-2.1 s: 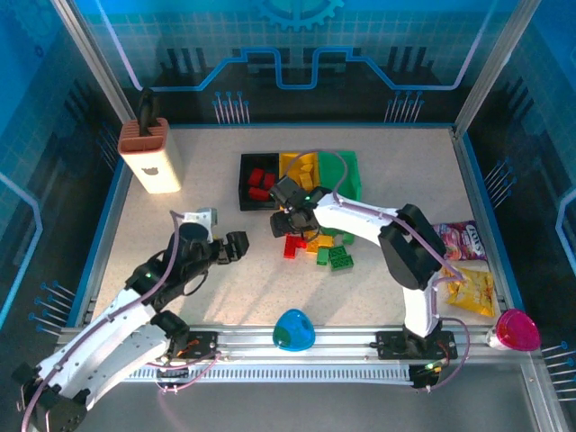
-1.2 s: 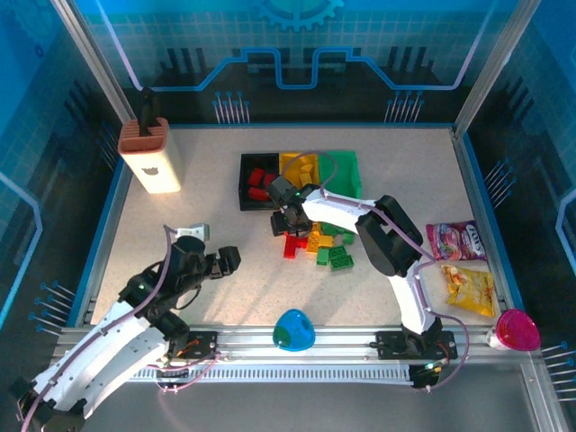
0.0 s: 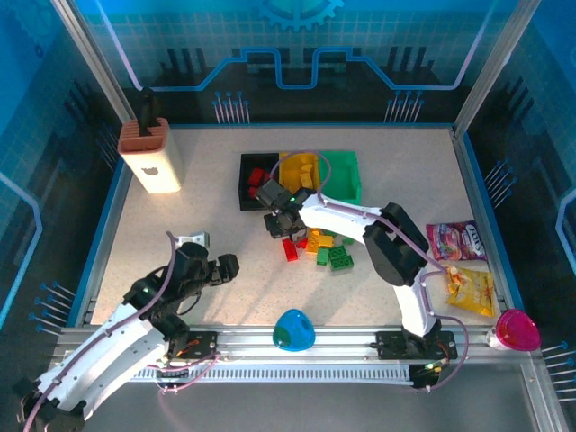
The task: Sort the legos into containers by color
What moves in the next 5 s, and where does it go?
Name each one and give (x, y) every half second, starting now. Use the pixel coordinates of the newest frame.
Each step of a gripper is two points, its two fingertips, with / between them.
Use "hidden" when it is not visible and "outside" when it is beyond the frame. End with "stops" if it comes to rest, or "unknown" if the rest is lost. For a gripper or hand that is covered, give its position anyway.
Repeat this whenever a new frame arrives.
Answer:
left gripper: (235, 257)/(237, 271) (236, 259)/(238, 273) (238, 261)/(240, 274) (251, 258)/(253, 272) (281, 248)/(281, 264) (299, 239)/(298, 255) (294, 235)/(292, 250) (287, 224)/(285, 239) (271, 187)/(269, 203) (265, 170)/(261, 185) (256, 189)/(255, 204)
right gripper: (275, 225)/(278, 238) (266, 198)/(269, 211) (255, 172)/(259, 185) (259, 174)/(263, 192) (295, 198)/(297, 218) (329, 227)/(329, 247) (338, 234)/(338, 253) (346, 240)/(345, 259) (349, 248)/(348, 266) (346, 250)/(345, 268) (328, 244)/(330, 262)

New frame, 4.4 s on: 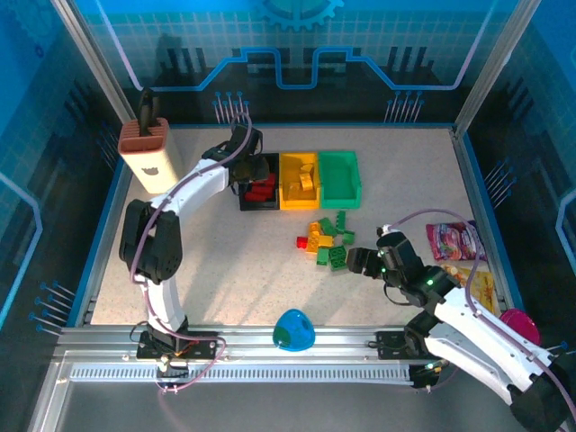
small red lego brick: (301, 242) (301, 242) (301, 242) (301, 242) hidden hidden hidden hidden hidden hidden (257, 174)
left gripper: (266, 166)/(263, 181) (258, 185)/(256, 200) (250, 205)/(250, 219) (243, 225)/(245, 239) (242, 248)/(243, 261) (241, 261)/(242, 274) (241, 261)/(242, 274) (245, 273)/(246, 286) (241, 274)/(241, 289) (258, 253)/(256, 270) (298, 238)/(295, 256)
right gripper: (350, 251)/(348, 269) (331, 245)/(333, 263) (313, 240)/(318, 257) (297, 235)/(305, 252) (292, 239)/(302, 253) (283, 233)/(293, 244) (265, 213)/(274, 223) (244, 171)/(252, 182) (233, 177)/(242, 193) (253, 186)/(262, 202) (310, 228)/(316, 246)

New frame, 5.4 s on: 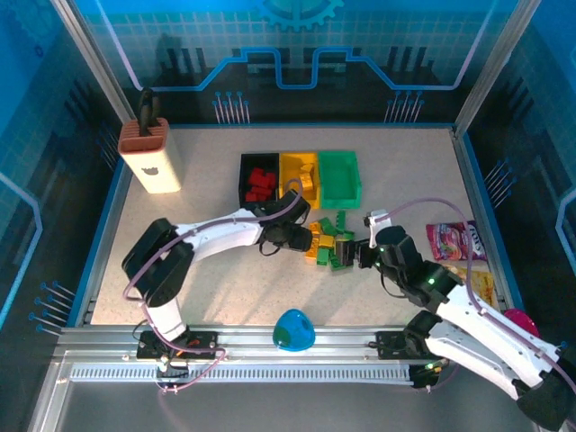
long yellow lego brick: (311, 248) (310, 247) (310, 247) (301, 242) (290, 179) stops
left gripper: (311, 234)/(307, 251) (314, 236)/(308, 253) (316, 238)/(310, 255) (307, 233)/(301, 249) (297, 168)/(292, 185) (304, 158)/(301, 175) (300, 160)/(297, 178) (283, 219)/(280, 235) (269, 246)/(266, 261) (263, 250)/(260, 266) (261, 252)/(258, 267)
right gripper: (337, 243)/(339, 264) (342, 245)/(344, 265) (347, 247)/(348, 266) (347, 247)/(348, 266) (347, 252)/(348, 271) (347, 255)/(349, 274) (343, 256)/(346, 274) (323, 236)/(327, 254) (300, 223)/(305, 240) (290, 227)/(295, 244) (291, 222)/(297, 239)

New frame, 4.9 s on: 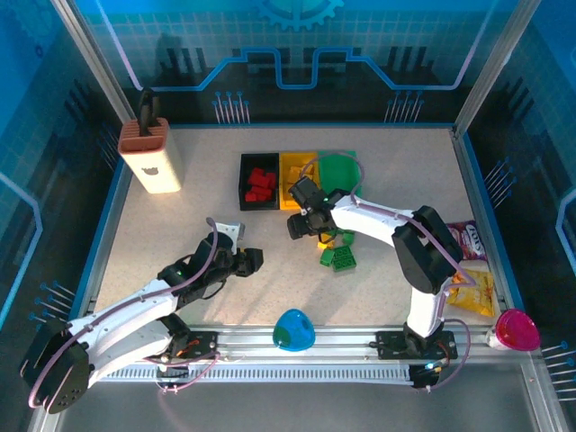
yellow lego brick: (326, 241) (326, 242) (326, 243) (327, 244) (327, 244) (327, 244) (327, 244) (327, 244) (327, 244) (327, 244) (318, 228)
left gripper: (261, 252)/(258, 267) (261, 252)/(258, 267) (261, 252)/(258, 267) (260, 252)/(258, 267) (259, 252)/(257, 267) (256, 254)/(253, 269) (270, 253)/(266, 269) (307, 242)/(302, 259) (337, 237)/(329, 253) (340, 237)/(331, 252) (328, 220)/(319, 234)
right gripper: (291, 221)/(296, 239) (295, 223)/(299, 241) (296, 224)/(301, 240) (297, 223)/(301, 237) (294, 201)/(297, 214) (282, 175)/(287, 192) (291, 178)/(295, 197) (324, 199)/(326, 218) (358, 218)/(355, 236) (368, 226)/(365, 244) (368, 230)/(365, 248)

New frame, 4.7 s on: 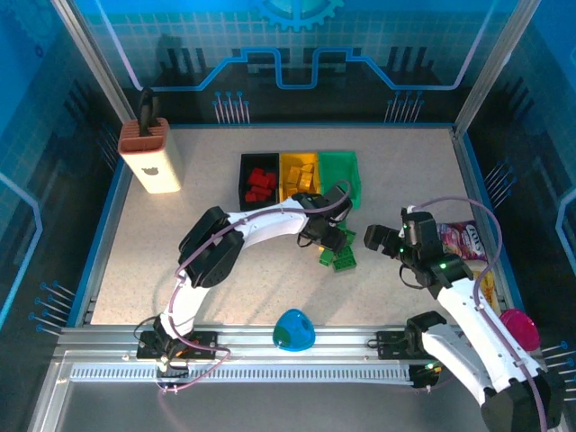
yellow lego brick: (327, 244) (313, 220) (300, 196) (294, 183) (302, 187) (308, 192) stops
left gripper: (338, 238)/(328, 252) (323, 211)/(315, 225) (308, 184)/(302, 199) (303, 166)/(297, 182) (308, 166)/(303, 184) (296, 182)/(293, 200) (275, 210)/(273, 227) (271, 217)/(269, 233) (270, 218)/(268, 234) (269, 220)/(267, 236) (267, 228)/(264, 244)
right gripper: (369, 228)/(365, 246) (368, 232)/(365, 250) (367, 235)/(364, 253) (366, 238)/(363, 256) (355, 246)/(354, 264) (328, 253)/(331, 272) (304, 251)/(309, 269) (303, 253)/(309, 271) (296, 250)/(302, 267) (301, 249)/(306, 264) (311, 229)/(314, 241)

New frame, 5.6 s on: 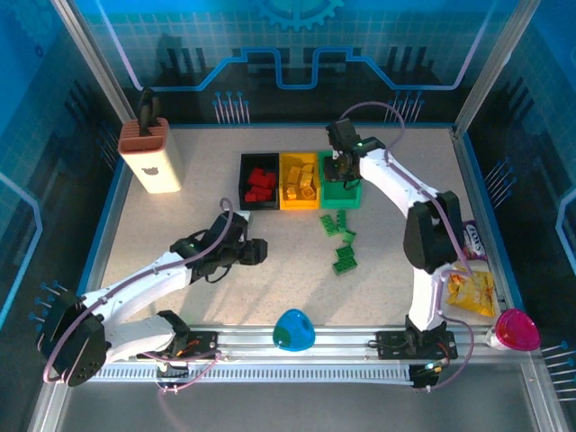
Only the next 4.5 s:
long green lego brick: (329, 225) (329, 225) (329, 225) (329, 225) (328, 225) (322, 225) (313, 224) (325, 207) (339, 188) (344, 187)
left gripper: (265, 243)/(263, 259) (284, 236)/(281, 252) (315, 218)/(311, 235) (336, 213)/(332, 229) (338, 215)/(331, 231) (328, 217)/(323, 231) (319, 216)/(314, 230) (334, 191)/(328, 207) (350, 164)/(345, 181) (330, 178)/(325, 196)
right gripper: (328, 168)/(331, 180) (324, 180)/(326, 199) (339, 207)/(339, 225) (360, 226)/(356, 244) (366, 228)/(362, 246) (366, 229)/(363, 247) (365, 234)/(362, 252) (363, 237)/(360, 255) (361, 241)/(357, 259) (352, 232)/(349, 250)

